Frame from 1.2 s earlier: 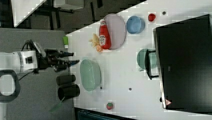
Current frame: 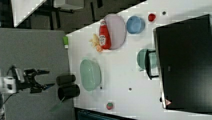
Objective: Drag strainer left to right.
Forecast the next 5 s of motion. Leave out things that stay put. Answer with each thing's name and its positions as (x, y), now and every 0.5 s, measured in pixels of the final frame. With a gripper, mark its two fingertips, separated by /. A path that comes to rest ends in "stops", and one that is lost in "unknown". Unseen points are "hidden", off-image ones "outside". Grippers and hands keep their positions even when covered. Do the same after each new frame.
green oval strainer: (90, 75) (90, 75) (90, 75) (90, 75) (91, 75) (93, 74) (98, 73) (104, 72) (112, 70) (117, 71) (122, 72)
black robot gripper: (50, 72)/(55, 84) (62, 72)/(67, 84) (75, 72)/(78, 84) (86, 69)/(89, 81) (92, 67)/(95, 79) (94, 66)/(96, 79) (100, 65)/(102, 79) (107, 64)/(109, 78) (116, 62)/(117, 77) (123, 61)/(124, 77) (129, 61)/(131, 76)

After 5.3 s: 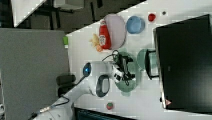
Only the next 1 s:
black robot gripper: (133, 61)/(135, 76) (103, 68)/(109, 84) (74, 75)/(83, 92)

